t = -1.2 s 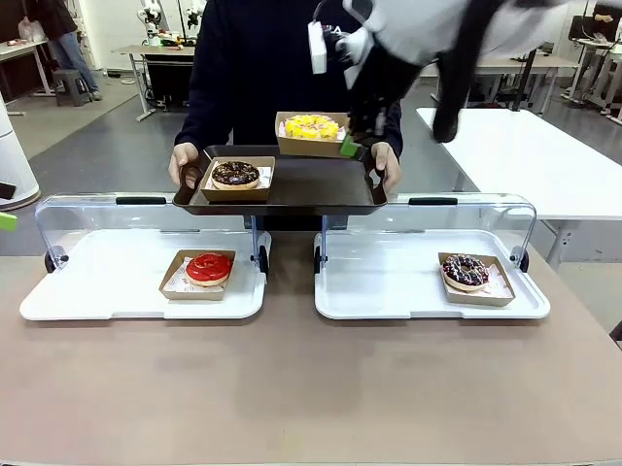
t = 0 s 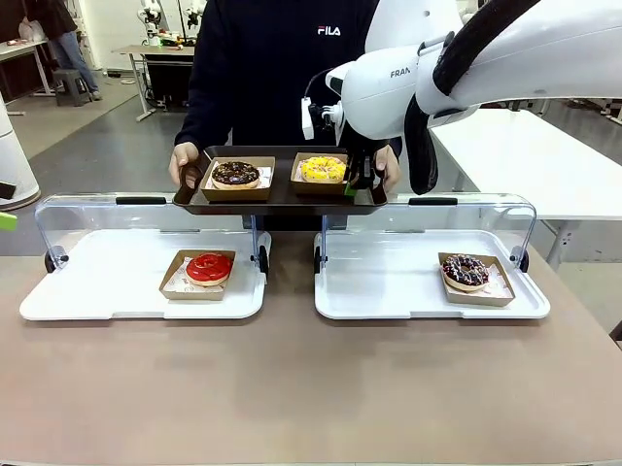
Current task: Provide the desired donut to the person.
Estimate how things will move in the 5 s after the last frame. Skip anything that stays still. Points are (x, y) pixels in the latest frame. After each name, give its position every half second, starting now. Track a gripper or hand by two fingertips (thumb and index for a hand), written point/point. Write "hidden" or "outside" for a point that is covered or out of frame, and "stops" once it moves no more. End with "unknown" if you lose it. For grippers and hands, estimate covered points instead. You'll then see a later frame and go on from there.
yellow donut in cardboard box: (322, 173) (323, 173) (323, 173) (345, 162) (367, 151) (401, 136) (444, 121) (476, 129) (505, 152) (511, 159) (511, 159)
chocolate donut in cardboard box: (238, 179) (238, 179) (238, 179) (268, 168) (297, 158) (356, 146) (444, 137) (497, 147) (534, 169) (541, 177) (541, 179)
black serving tray: (281, 180) (281, 180) (281, 180) (305, 169) (329, 159) (377, 145) (446, 134) (486, 143) (517, 165) (523, 172) (524, 173)
hand on the left: (183, 163)/(192, 185) (183, 163)/(192, 185) (183, 163)/(192, 185) (218, 156)/(227, 178) (254, 149)/(262, 171) (325, 143)/(332, 163) (433, 145)/(439, 160) (503, 161)/(505, 170) (550, 180)/(544, 190) (554, 184)/(547, 198) (539, 182)/(531, 199)
hand on the right: (380, 167)/(385, 188) (380, 167)/(385, 188) (380, 167)/(385, 188) (387, 154)/(393, 171) (393, 142)/(401, 153) (412, 122)/(420, 132) (444, 106)/(451, 114) (459, 107)/(464, 112) outside outside outside
robot's right gripper: (349, 167)/(352, 200) (349, 167)/(351, 193) (348, 160)/(351, 193) (347, 161)/(350, 194) (347, 161)/(350, 194) (356, 156)/(355, 186) (487, 150)/(482, 175) (544, 174)/(546, 200) (553, 176)/(555, 199) (559, 171)/(556, 194) (557, 170)/(553, 194)

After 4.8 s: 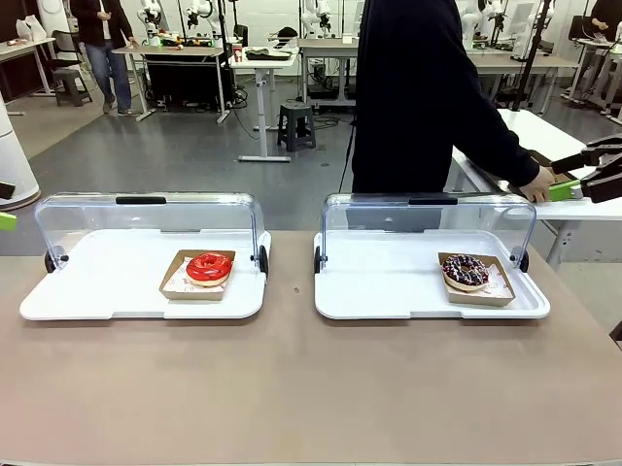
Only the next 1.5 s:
hand on the left: (554, 182)/(546, 199) (516, 184)/(509, 199) (478, 186)/(472, 198) (440, 188)/(435, 198)

